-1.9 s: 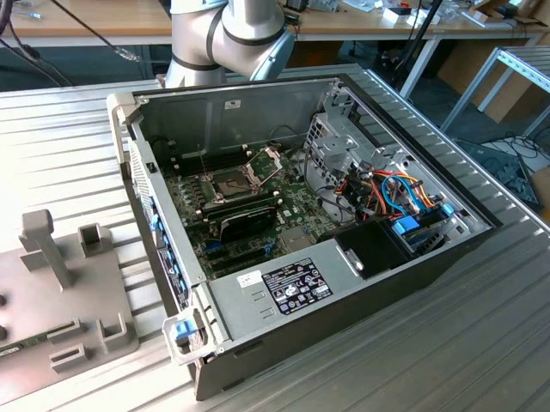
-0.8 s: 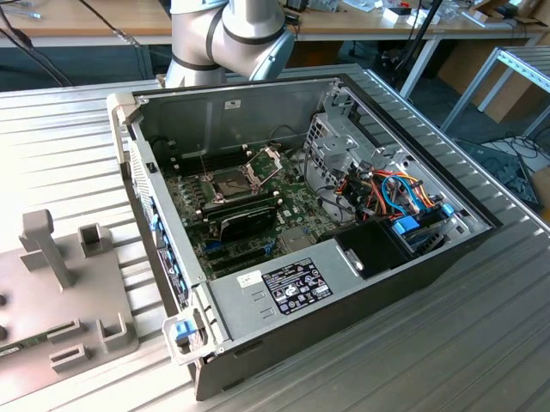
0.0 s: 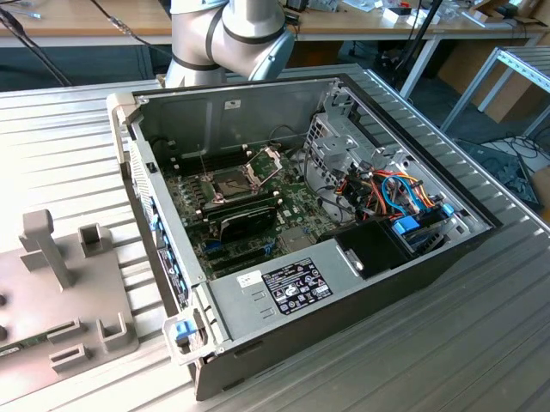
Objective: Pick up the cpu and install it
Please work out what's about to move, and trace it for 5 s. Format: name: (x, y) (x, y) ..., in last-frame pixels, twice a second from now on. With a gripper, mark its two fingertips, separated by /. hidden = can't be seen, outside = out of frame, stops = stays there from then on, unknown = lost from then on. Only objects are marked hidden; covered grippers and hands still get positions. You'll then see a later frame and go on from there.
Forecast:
square silver CPU chip: hidden hidden hidden hidden hidden hidden hidden hidden hidden (0, 163) (26, 159)
gripper: outside outside outside outside outside outside outside outside outside (32, 157)/outside (63, 153)/(5, 162)

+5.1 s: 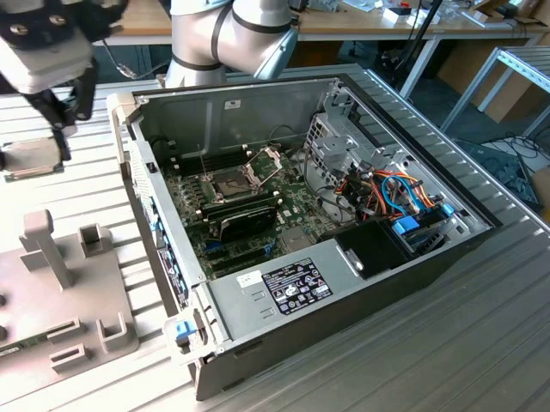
square silver CPU chip: (32, 159) (76, 152) (114, 147) (144, 142) (174, 138) (204, 134) (229, 130) (249, 127) (259, 124) (270, 121) (280, 118)
gripper: (69, 152)/(13, 161) (111, 147)/(60, 154) (142, 143)/(95, 149) (168, 139)/(124, 145) (201, 135)/(160, 140) (220, 132)/(181, 137) (248, 128)/(213, 133) (268, 125)/(234, 130) (287, 123)/(255, 127) (300, 120)/(270, 124) (298, 117)/(269, 121)

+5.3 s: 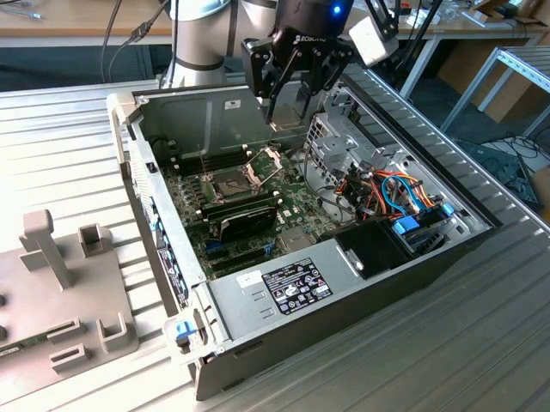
square silver CPU chip: (286, 117) (281, 116) (276, 116) (271, 115) (267, 117) (266, 121) (264, 126) (262, 130) (259, 131) (252, 127) (246, 124)
gripper: (295, 115)/(266, 119) (289, 112)/(260, 115) (283, 110)/(255, 113) (279, 111)/(252, 114) (277, 116)/(250, 120) (276, 118)/(249, 122) (274, 124)/(248, 128) (270, 129)/(245, 133) (269, 129)/(243, 132) (260, 125)/(234, 128) (254, 122)/(229, 126)

